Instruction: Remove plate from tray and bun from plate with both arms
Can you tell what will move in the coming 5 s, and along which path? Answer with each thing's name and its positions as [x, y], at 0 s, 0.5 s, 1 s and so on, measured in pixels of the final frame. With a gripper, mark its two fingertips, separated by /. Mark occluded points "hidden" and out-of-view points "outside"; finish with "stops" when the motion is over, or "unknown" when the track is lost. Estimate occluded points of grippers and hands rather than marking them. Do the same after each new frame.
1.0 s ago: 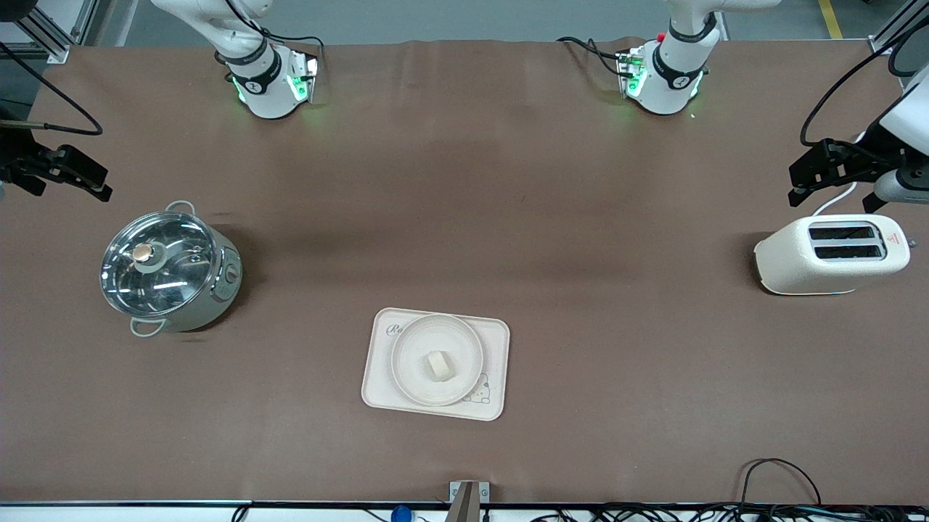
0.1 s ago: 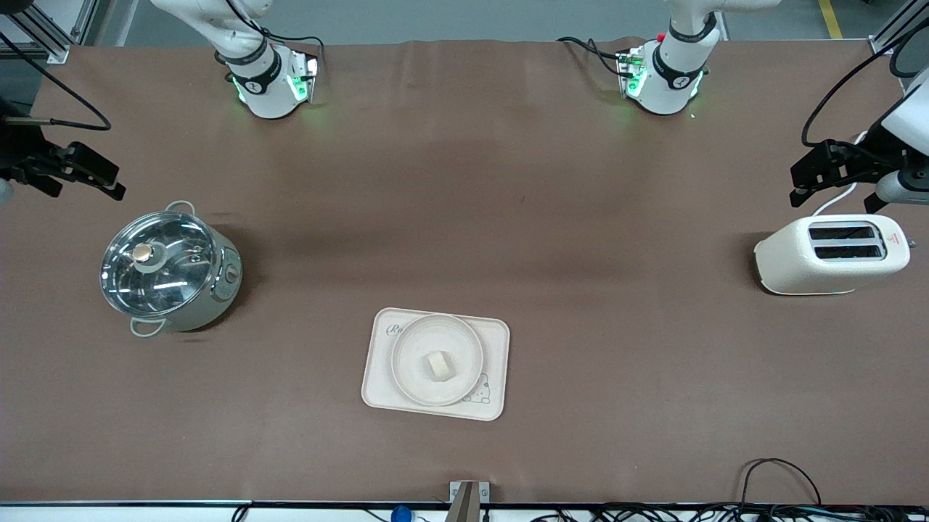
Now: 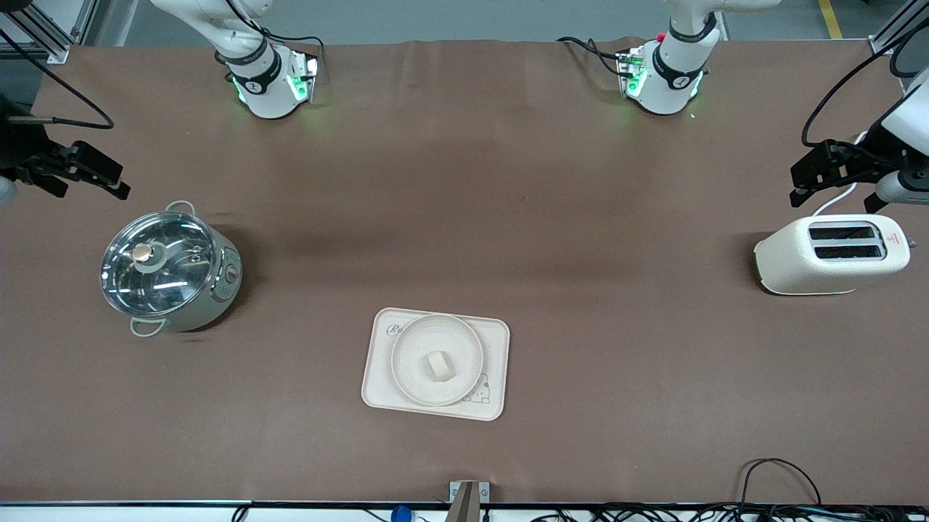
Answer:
round cream plate: [437, 360] [437, 360] [437, 360] [437, 360] [437, 360] [437, 360] [438, 360] [439, 360] [446, 341] [448, 299] [445, 268]
small white bun: [438, 365] [438, 365] [438, 365] [438, 365] [438, 365] [439, 366] [439, 366] [440, 367] [446, 349] [450, 306] [448, 275]
robot's right gripper: [66, 192]/[124, 194] [150, 248]/[199, 245] [267, 315]/[307, 315] [335, 350]/[373, 349] [373, 359]/[409, 358] [384, 360]/[408, 360] [391, 361]/[401, 361] [397, 364]/[399, 364] [399, 349]/[401, 349] [407, 310]/[410, 310] [407, 263]/[409, 263]

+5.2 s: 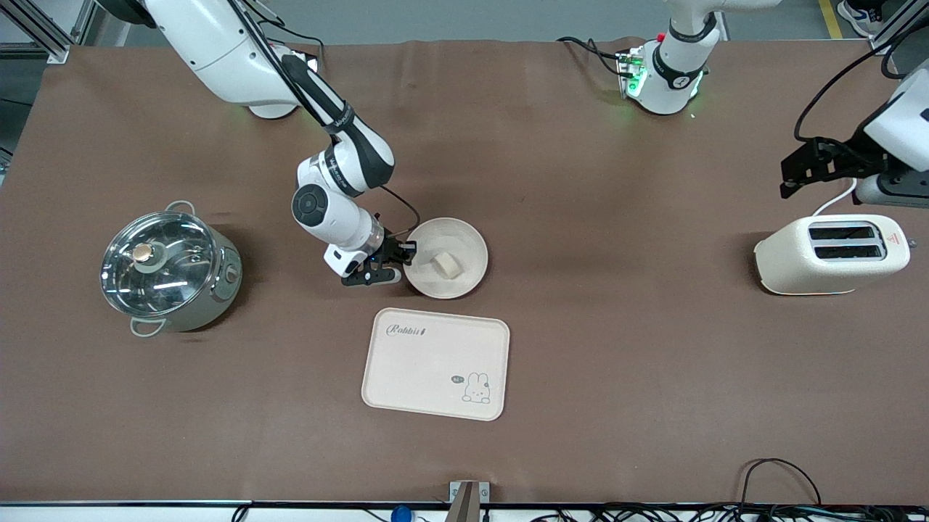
small white bun: [447, 265] [447, 265] [447, 265] hidden hidden hidden hidden hidden [637, 326] stops
robot's left gripper: [786, 194]/[852, 199] [664, 223]/[716, 219] [489, 270]/[531, 258] [435, 275]/[470, 260] [433, 272]/[457, 260] [444, 270]/[451, 267] [568, 301]/[573, 301] [645, 326]/[650, 327] [634, 322]/[666, 328] [637, 328]/[677, 335] [696, 302]/[750, 310]
robot's right gripper: [405, 262]/[409, 261] [384, 259]/[411, 259] [285, 292]/[326, 294] [167, 251]/[214, 247] [70, 172]/[125, 172] [35, 172]/[95, 175] [49, 174]/[110, 175] [32, 183]/[92, 185] [22, 197]/[82, 202] [27, 198]/[87, 201] [31, 198]/[92, 201]

